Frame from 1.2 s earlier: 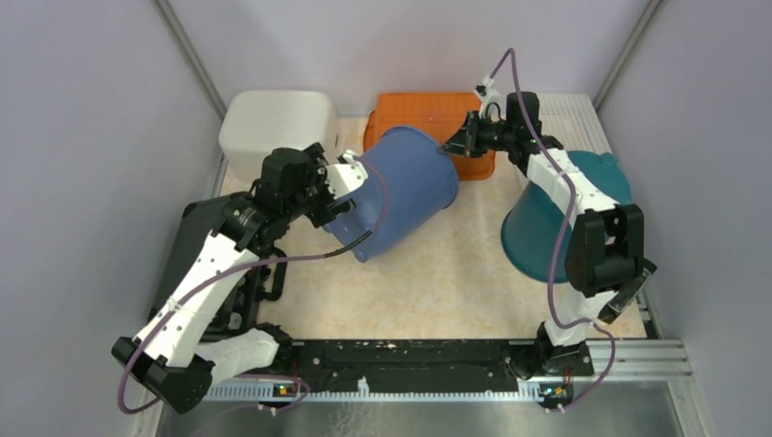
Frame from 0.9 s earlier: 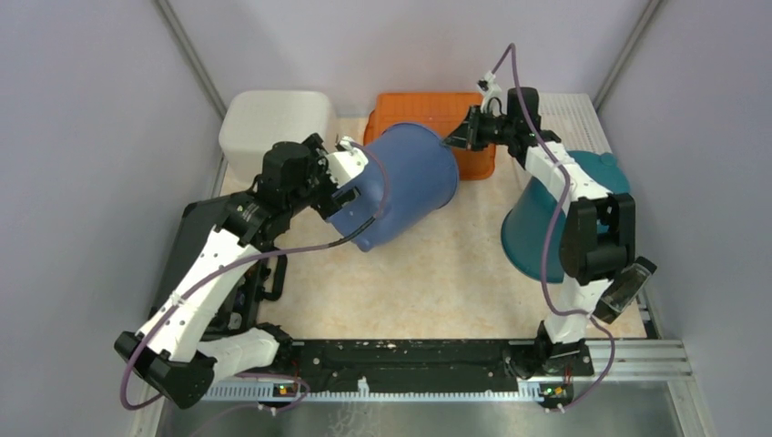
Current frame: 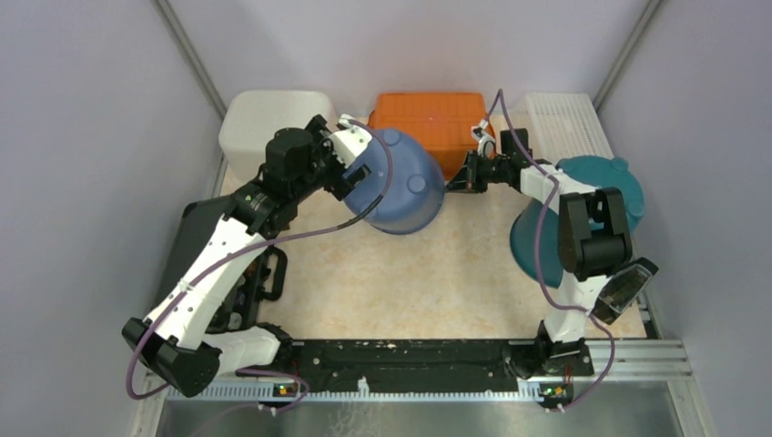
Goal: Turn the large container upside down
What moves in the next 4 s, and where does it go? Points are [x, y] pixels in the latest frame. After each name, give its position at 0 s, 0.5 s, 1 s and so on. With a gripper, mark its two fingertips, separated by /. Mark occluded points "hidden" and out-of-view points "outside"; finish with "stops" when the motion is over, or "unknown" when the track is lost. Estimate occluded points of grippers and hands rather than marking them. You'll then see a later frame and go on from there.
large blue bucket: [394, 182] [388, 183] [394, 183] [392, 187] [389, 191] [385, 198] [380, 214] [375, 224] [375, 225]
robot's left gripper: [327, 140]/[355, 170] [312, 121]/[347, 146] [304, 110]/[342, 132] [293, 105]/[331, 121] [318, 121]/[351, 140] [333, 146]/[361, 170] [341, 167]/[364, 196] [330, 178]/[351, 213] [316, 248]/[325, 296]
robot's right gripper: [444, 189]/[444, 189] [441, 182]/[441, 182] [439, 181]/[439, 181] [434, 170]/[435, 169] [429, 179]/[429, 179] [431, 190]/[431, 189] [429, 214]/[430, 212] [458, 228]/[471, 194] [524, 325]/[535, 270]

